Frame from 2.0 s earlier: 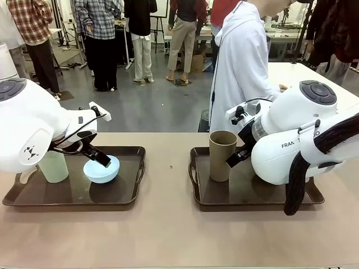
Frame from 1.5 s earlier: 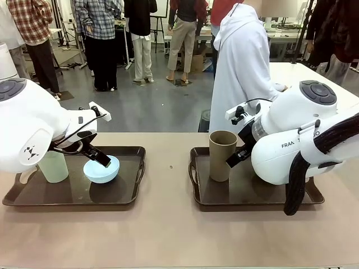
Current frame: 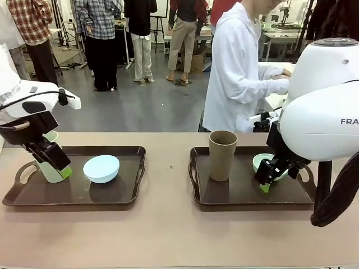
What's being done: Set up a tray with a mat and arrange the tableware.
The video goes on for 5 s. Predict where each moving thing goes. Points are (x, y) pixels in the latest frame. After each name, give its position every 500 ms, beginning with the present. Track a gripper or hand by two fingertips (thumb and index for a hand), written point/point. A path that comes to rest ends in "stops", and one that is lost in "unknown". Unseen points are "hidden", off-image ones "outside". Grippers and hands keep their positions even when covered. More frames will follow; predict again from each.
beige cloth mat: hidden (284, 87) (270, 91) (243, 95) (226, 103) (234, 114) (241, 120) (244, 123) (243, 121) (236, 118) (227, 116)
hand on the left: outside (285, 88)/(286, 94) (266, 93)/(268, 98) (232, 95)/(235, 98) (210, 99)/(212, 98) (216, 107)/(215, 111) (222, 113)/(220, 117) (225, 114)/(222, 118) (223, 112)/(221, 117) (216, 109)/(215, 113) (213, 102)/(210, 107)
hand on the right: (292, 75)/(296, 78) (283, 79)/(287, 82) (269, 80)/(274, 82) (243, 85)/(248, 86) (236, 93)/(242, 94) (250, 104)/(255, 108) (258, 111)/(264, 115) (263, 113)/(268, 117) (261, 112)/(266, 115) (254, 109)/(259, 113) (246, 110)/(248, 114)
robot's left gripper: (68, 175)/(47, 161) (74, 175)/(54, 162) (54, 156)/(42, 157) outside outside outside stops
robot's right gripper: (291, 178)/(265, 189) (290, 177)/(264, 188) (314, 163)/(292, 161) outside outside outside outside stops

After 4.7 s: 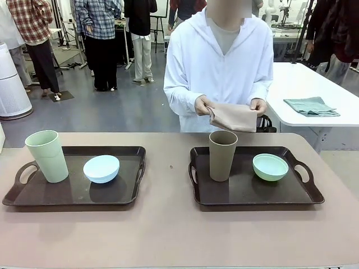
beige cloth mat: (233, 117) (223, 115) (224, 112) (233, 111) (233, 113) (233, 114) (236, 114) (236, 115) (233, 120) (234, 113) (223, 110)
hand on the left: (214, 108)/(212, 112) (212, 98)/(209, 103) (221, 93)/(218, 98) (235, 91)/(234, 97) (240, 90)/(238, 97) (241, 92)/(237, 98) (237, 93)/(233, 99) (228, 93)/(224, 99) (196, 96)/(194, 101) (191, 94)/(188, 99) (207, 78)/(205, 83)
hand on the right: (251, 108)/(256, 112) (243, 112)/(242, 116) (239, 105)/(238, 109) (238, 92)/(241, 98) (241, 91)/(244, 97) (240, 89)/(243, 95) (242, 91)/(245, 97) (251, 98)/(255, 102) (275, 101)/(281, 104) (280, 100)/(286, 103) (272, 100)/(270, 104)
robot's left gripper: outside outside outside (58, 127)/(52, 118) (118, 144)/(112, 130) (125, 142)/(118, 129) (132, 137)/(126, 124) (173, 134)/(172, 120) (203, 145)/(200, 132) (202, 144)/(199, 131) (202, 149)/(203, 133)
robot's right gripper: outside outside outside/(354, 150) (317, 156)/(289, 149) (317, 166)/(286, 162) (320, 166)/(289, 161) (313, 157)/(283, 152) (300, 148)/(272, 144) (300, 147)/(271, 143) (299, 147)/(271, 143) (298, 153)/(270, 149)

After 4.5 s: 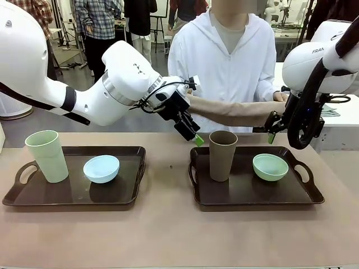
tall brown cup: (222, 156) (222, 156) (222, 156) (222, 156) (222, 156) (222, 156) (223, 155) (224, 154) (225, 143) (227, 130) (229, 115)
light green bowl: (270, 167) (270, 167) (270, 167) (270, 167) (270, 167) (270, 167) (270, 167) (269, 167) (275, 159) (281, 149) (291, 136)
beige cloth mat: (234, 113) (223, 110) (221, 106) (226, 108) (228, 113) (230, 114) (232, 113) (233, 112) (234, 108) (235, 102) (237, 112)
hand on the left: (191, 94)/(188, 99) (207, 78)/(205, 83) (221, 69)/(219, 74) (230, 71)/(227, 77) (235, 78)/(231, 83) (233, 85)/(229, 90) (223, 90)/(220, 94) (213, 93)/(208, 96) (202, 82)/(197, 86) (191, 68)/(186, 72) (190, 84)/(184, 88)
hand on the right: (280, 100)/(286, 103) (272, 100)/(270, 104) (252, 85)/(248, 92) (239, 76)/(238, 83) (238, 79)/(238, 85) (243, 85)/(243, 91) (252, 90)/(254, 95) (259, 94)/(265, 96) (270, 82)/(276, 85) (281, 66)/(286, 71) (289, 81)/(294, 86)
robot's left gripper: (202, 144)/(199, 131) (202, 149)/(203, 133) (200, 163)/(201, 146) (205, 166)/(203, 150) (214, 168)/(211, 152) (220, 171)/(217, 155) (224, 170)/(222, 157) (225, 171)/(223, 158) (225, 166)/(225, 163) (226, 159)/(223, 146) (231, 132)/(227, 116)
robot's right gripper: (299, 147)/(271, 143) (298, 153)/(270, 149) (299, 160)/(271, 156) (301, 163)/(273, 159) (300, 168)/(273, 164) (299, 168)/(272, 164) (294, 170)/(273, 166) (288, 170)/(275, 168) (281, 169)/(280, 169) (288, 160)/(287, 159) (316, 133)/(314, 133)

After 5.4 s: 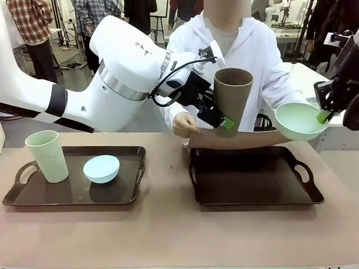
tall brown cup: (231, 101) (231, 102) (231, 102) (231, 102) (231, 102) (231, 102) (231, 102) (229, 107) (224, 134) (224, 144) (224, 144)
light green bowl: (301, 121) (301, 121) (301, 121) (301, 121) (301, 121) (301, 121) (301, 121) (300, 123) (291, 136) (275, 157) (271, 161)
beige cloth mat: (241, 139) (252, 171) (259, 189) (258, 188) stops
hand on the left: (200, 132)/(194, 137) (201, 152)/(197, 163) (199, 158)/(196, 170) (191, 142)/(188, 149) (182, 132)/(180, 139) (175, 134)/(172, 140) outside outside outside outside outside
hand on the right: (292, 129)/(298, 134) (308, 158)/(316, 165) (307, 164)/(315, 171) (282, 140)/(288, 142) (270, 127)/(274, 133) (252, 132)/(257, 136) outside outside outside (246, 126)/(248, 129) (252, 115)/(256, 117)
robot's left gripper: (232, 125)/(226, 108) (231, 125)/(226, 109) (232, 125)/(226, 109) (232, 125)/(226, 109) (232, 125)/(226, 109) (232, 125)/(226, 109) (232, 125)/(226, 109) (232, 125)/(226, 109) (224, 158)/(221, 142) (226, 163)/(224, 147) (226, 163)/(223, 147)
robot's right gripper: (322, 121)/(321, 121) (323, 121)/(321, 121) (323, 121)/(321, 121) (323, 121)/(321, 121) (323, 121)/(321, 121) (323, 121)/(321, 121) (323, 121)/(321, 121) (323, 121)/(321, 121) (310, 138)/(309, 137) (290, 163)/(289, 162) (289, 163)/(288, 162)

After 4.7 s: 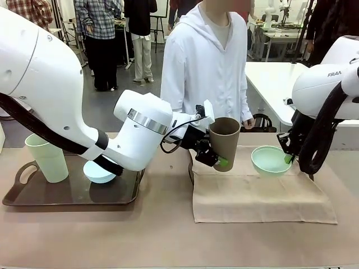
tall brown cup: (224, 143) (223, 145) (228, 151) (231, 155) (231, 156) stops
light green bowl: (271, 161) (271, 161) (269, 167) (267, 171) stops
teal cloth mat: (311, 107) (311, 107) hidden hidden hidden hidden hidden (298, 102) (290, 101) (280, 101) (250, 103)
hand on the left: outside outside outside (292, 105)/(295, 111) outside outside outside (303, 101)/(301, 106) (293, 99)/(291, 104) (276, 97)/(274, 102) (241, 96)/(238, 101)
hand on the right: (246, 126)/(248, 129) (256, 108)/(261, 110) (270, 97)/(275, 97) (278, 90)/(283, 89) outside outside outside (286, 89)/(291, 92) (282, 88)/(286, 92) (275, 89)/(280, 91) (250, 92)/(255, 94)
robot's left gripper: (226, 163)/(223, 147) (226, 164)/(222, 148) (230, 170)/(227, 154) (232, 175)/(229, 160) (232, 176)/(229, 161) (231, 178)/(227, 160) (222, 180)/(219, 162) (192, 171)/(188, 153) (144, 153)/(132, 137) (143, 143)/(125, 129) (146, 137)/(124, 125)
robot's right gripper: (289, 163)/(288, 163) (289, 162)/(288, 162) (285, 171)/(283, 171) (283, 174)/(282, 173) (282, 173)/(281, 173) (296, 173)/(272, 168) (305, 162)/(283, 159) (317, 155)/(293, 152) (318, 144)/(293, 143) stops

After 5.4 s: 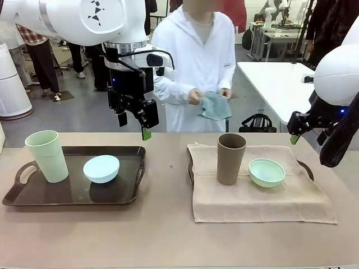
teal cloth mat: (215, 106) (167, 106) (129, 103) (107, 107) (105, 114) (102, 121) (99, 121) (97, 119) (94, 116) (96, 113) (99, 112)
hand on the left: (203, 95)/(200, 100) (158, 91)/(154, 95) (128, 88)/(122, 89) (107, 92)/(101, 92) (98, 98)/(90, 99) (89, 105)/(80, 106) (84, 106)/(74, 108) (81, 103)/(69, 105) (78, 101)/(65, 103) (80, 97)/(68, 99) (84, 95)/(72, 97)
hand on the right: (221, 95)/(226, 98) (183, 97)/(185, 102) (142, 101)/(141, 105) (119, 105)/(117, 110) (122, 108)/(122, 113) (124, 111)/(127, 116) (124, 110)/(127, 115) (122, 106)/(125, 111) (121, 102)/(123, 107) (124, 101)/(126, 106) (128, 102)/(130, 107)
robot's left gripper: (146, 139)/(125, 126) (137, 131)/(114, 124) (64, 132)/(38, 135) (52, 133)/(25, 137) (8, 121)/outside outside outside outside stops
robot's right gripper: (319, 143)/(293, 142) (325, 143)/(299, 141) (357, 148)/(328, 142) (358, 150)/(329, 144) outside/(345, 141) outside outside outside stops

